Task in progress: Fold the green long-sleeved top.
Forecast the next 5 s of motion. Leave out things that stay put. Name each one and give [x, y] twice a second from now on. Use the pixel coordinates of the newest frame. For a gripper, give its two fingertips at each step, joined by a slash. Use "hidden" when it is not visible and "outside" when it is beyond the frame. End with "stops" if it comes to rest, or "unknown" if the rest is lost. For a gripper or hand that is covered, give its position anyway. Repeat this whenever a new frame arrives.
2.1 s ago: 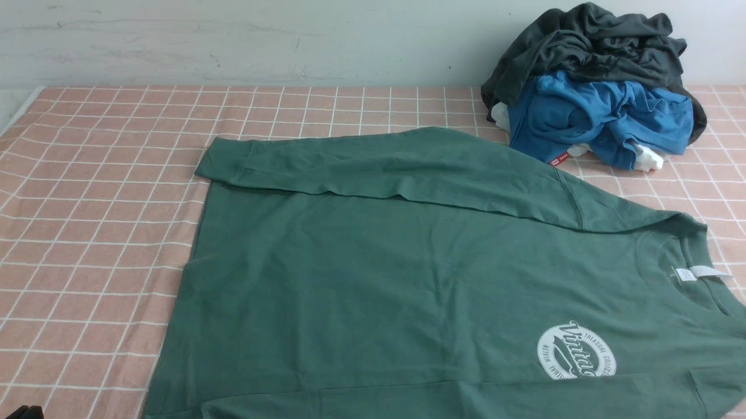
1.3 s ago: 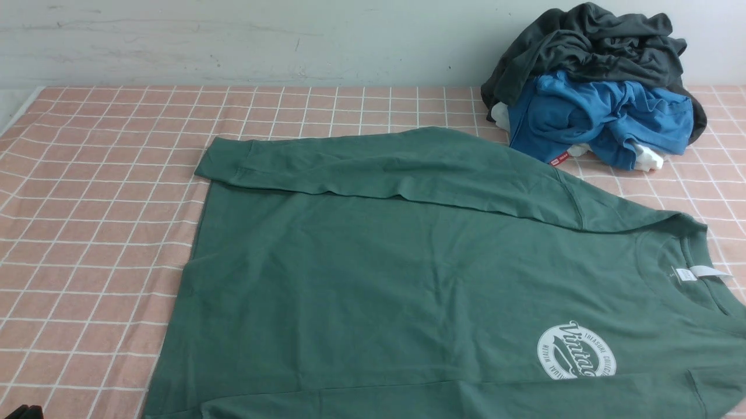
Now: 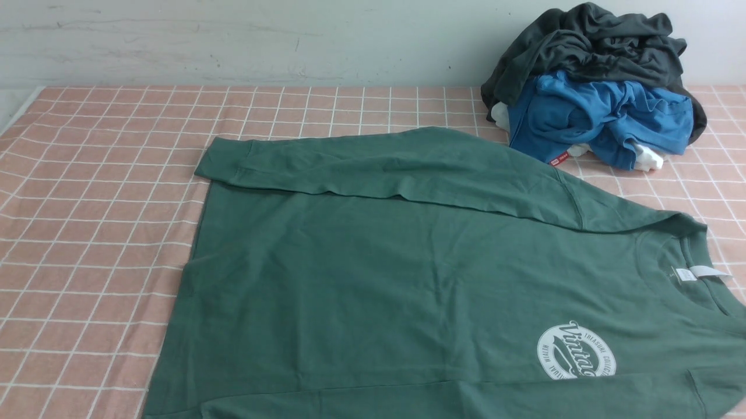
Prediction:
robot's left gripper: outside [146, 388]/[147, 388] [128, 412]/[150, 416] outside [160, 245]/[163, 246] [218, 187]/[236, 191] [185, 168]/[218, 165] [205, 147]/[206, 147] [181, 220]/[183, 221] [161, 284]/[178, 289] [140, 414]/outside
robot's right gripper: outside [706, 380]/[706, 380] [627, 367]/[627, 367] [622, 362]/[622, 362] [621, 358]/[621, 358] [621, 358]/[621, 358] [619, 350]/[619, 350] [616, 354]/[616, 354] [617, 364]/[617, 364] [617, 365]/[617, 365] [609, 384]/[609, 384]

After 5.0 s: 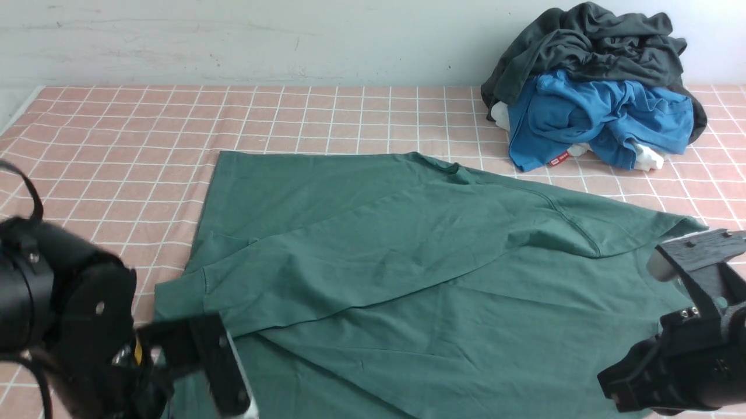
green long-sleeved top: [424, 296] [424, 296] [424, 296] [424, 296] [424, 296] [425, 244] [433, 213] stops
robot's left gripper: [140, 414]/outside outside [141, 418]/[141, 418] [145, 418]/outside outside [146, 233]/[147, 233] [214, 122]/[218, 123] [182, 103]/[207, 108] [290, 47]/[290, 47] [61, 138]/[61, 138] [25, 301]/[25, 301]
robot's right gripper: [609, 384]/[609, 384] [596, 396]/[596, 396] [637, 379]/[641, 372] [689, 411]/[678, 364] [679, 399]/[678, 395] [677, 283]/[678, 282] [599, 165]/[600, 163] [572, 145]/[592, 138] [455, 216]/[455, 216] [467, 126]/[476, 124] [425, 208]/[426, 208]

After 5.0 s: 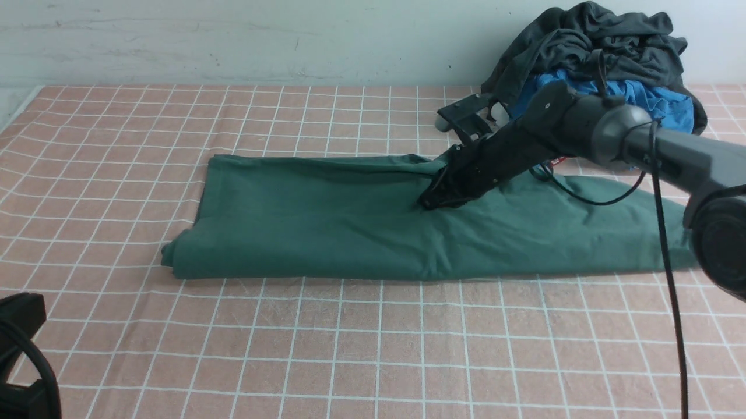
green long-sleeved top: [431, 219] [431, 219] [431, 219] [444, 217] [450, 216] [414, 221] [393, 223] stops
robot's left gripper: [25, 301]/[25, 301] [54, 347]/[54, 347] [75, 347]/[75, 347] [80, 347]/[80, 347] [82, 338]/[82, 338] [84, 339]/[84, 339] [88, 347]/[88, 347] [89, 346]/[89, 346] [90, 342]/[90, 342] [55, 327]/[55, 327] [64, 363]/[64, 363]
robot's right gripper: [425, 208]/[426, 208] [467, 108]/[477, 105] [666, 218]/[715, 222] [656, 246]/[681, 252] [727, 100]/[728, 100] [331, 165]/[333, 165] [271, 172]/[301, 168] [292, 174]/[322, 164] [300, 237]/[301, 237] [314, 120]/[314, 120] [572, 126]/[572, 126]

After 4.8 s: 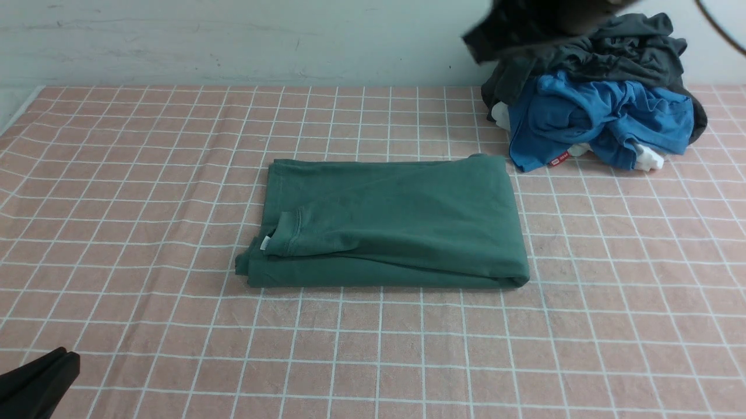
robot's left gripper: [61, 362]/[61, 362] [64, 368]/[64, 368] [64, 368]/[64, 368] [65, 368]/[65, 368] [65, 367]/[65, 367] [68, 383]/[68, 383] outside outside outside outside outside
robot's right gripper: [474, 47]/[474, 47] [624, 258]/[624, 258] [689, 340]/[689, 340] outside outside stops

